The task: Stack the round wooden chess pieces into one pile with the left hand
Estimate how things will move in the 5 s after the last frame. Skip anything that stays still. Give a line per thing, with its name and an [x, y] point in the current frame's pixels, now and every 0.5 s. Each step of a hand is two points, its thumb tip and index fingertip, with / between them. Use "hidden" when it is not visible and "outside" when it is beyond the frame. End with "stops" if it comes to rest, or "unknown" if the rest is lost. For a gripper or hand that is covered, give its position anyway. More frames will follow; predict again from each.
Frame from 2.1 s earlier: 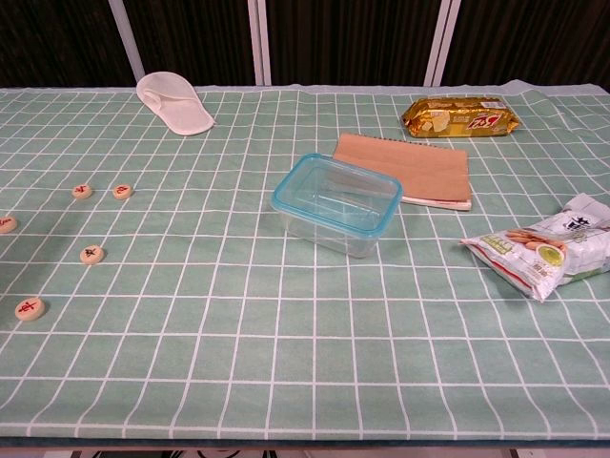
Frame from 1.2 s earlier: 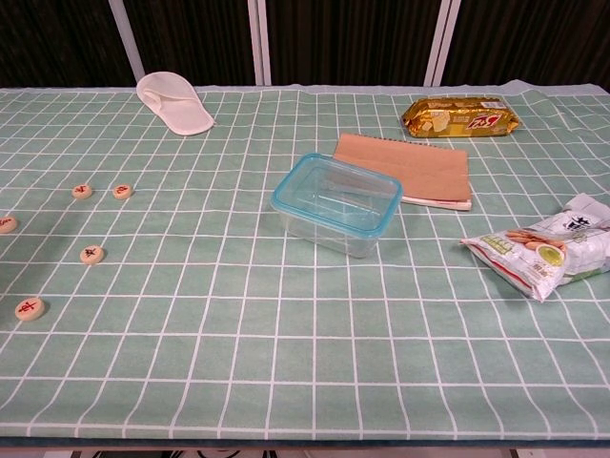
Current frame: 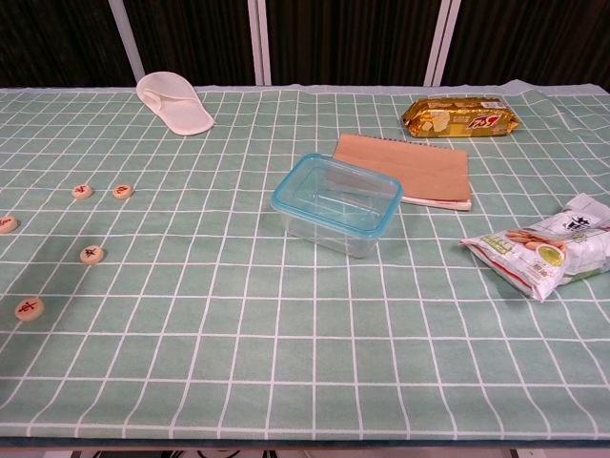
round wooden chess piece: [30, 309] [30, 309] [30, 309] [29, 310] [26, 310] [24, 302] [44, 259] [88, 239] [88, 246] stops
left robot hand: outside [0, 315]/[23, 278] [7, 324]/[36, 290] [16, 328]/[42, 298] [22, 327]/[43, 302] [21, 317]/[41, 294] [42, 273]/[59, 252] [86, 252]/[100, 234] [85, 257]/[99, 240] stops

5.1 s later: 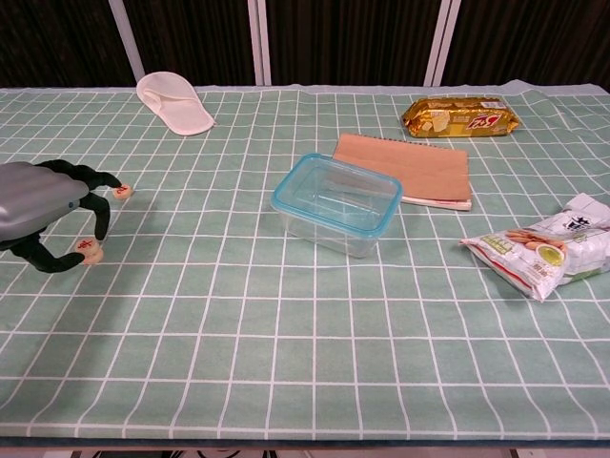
left robot hand: [82, 257]/[99, 239] [72, 254]/[92, 231] [70, 258]/[89, 236] [65, 259]/[84, 237] [64, 262]/[84, 238] [67, 262]/[86, 239] [69, 262]/[89, 239] [51, 249]/[72, 226] [25, 233]/[46, 208] [6, 227]/[23, 198] [0, 233]/[13, 206]

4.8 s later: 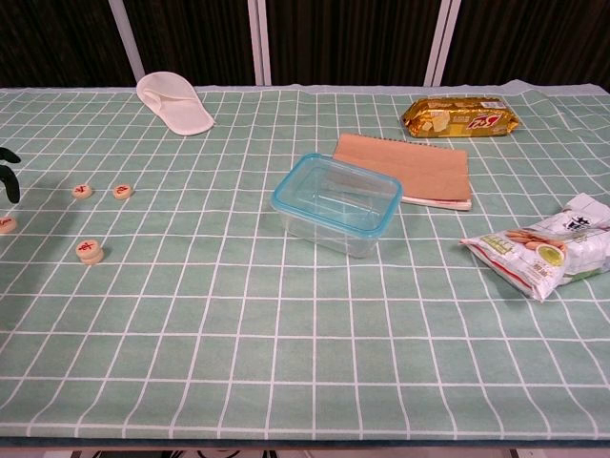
round wooden chess piece: [6, 225] [6, 225] [4, 226] [4, 226] [3, 227] [3, 220] [21, 223] [43, 228] [66, 235] [78, 239] [83, 240]
left robot hand: [0, 230]/[14, 201] [0, 238]/[11, 212] [0, 239]/[7, 217] [0, 238]/[11, 217] [0, 238]/[11, 219] [0, 231]/[10, 213] [15, 233]/[32, 214] [36, 239]/[55, 220] [60, 245]/[78, 227] [71, 249]/[88, 231] [76, 250]/[94, 233]

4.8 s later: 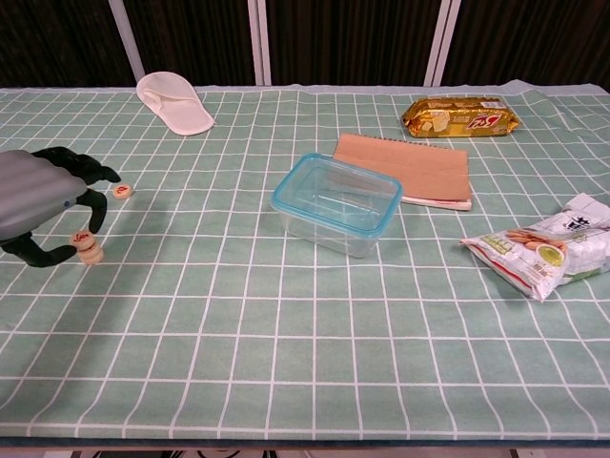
left robot hand: [75, 250]/[93, 232] [77, 251]/[95, 234] [79, 252]/[98, 234] [79, 221]/[102, 198] [83, 194]/[107, 166] [100, 188]/[120, 160] [115, 198]/[131, 176] [117, 202]/[130, 182] [117, 203]/[129, 185] stops

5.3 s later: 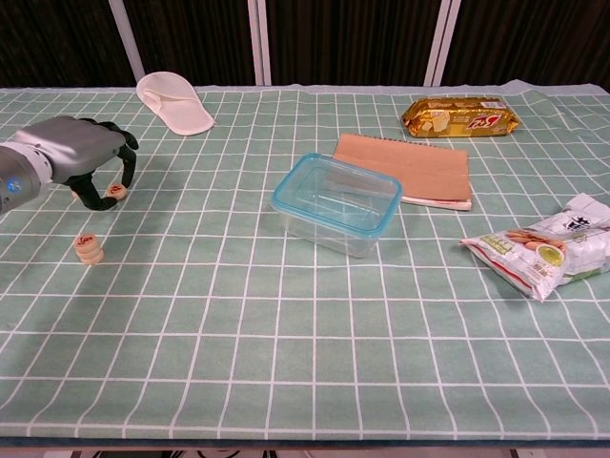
round wooden chess piece: [116, 192] [97, 180] [75, 210] [83, 225] [83, 231] stops
left robot hand: [115, 201]/[125, 186] [95, 192]/[108, 175] [70, 222]/[87, 204] [78, 236]/[95, 219] [79, 243]/[96, 226] [77, 246]/[94, 229] [77, 245]/[96, 228] [74, 239]/[96, 218] [55, 207]/[83, 178] [42, 173]/[64, 145] [55, 179]/[72, 154]

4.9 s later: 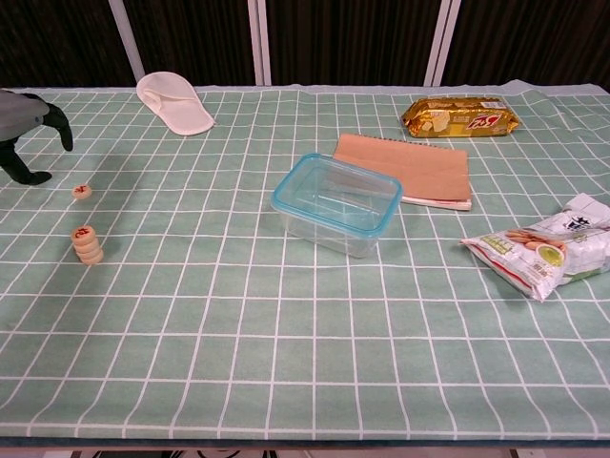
round wooden chess piece: [82, 192] [82, 192] [82, 192] [82, 192] [78, 195] [75, 196] [75, 194] [84, 184] [90, 187] [79, 214] [75, 223]
left robot hand: [51, 176]/[69, 149] [68, 190]/[82, 169] [75, 199]/[88, 180] [77, 202]/[89, 185] [77, 204]/[87, 189] [73, 203]/[84, 189] [73, 201]/[83, 187] [80, 191]/[93, 177] [84, 194]/[100, 180] [73, 223]/[92, 207] [68, 232]/[88, 216]

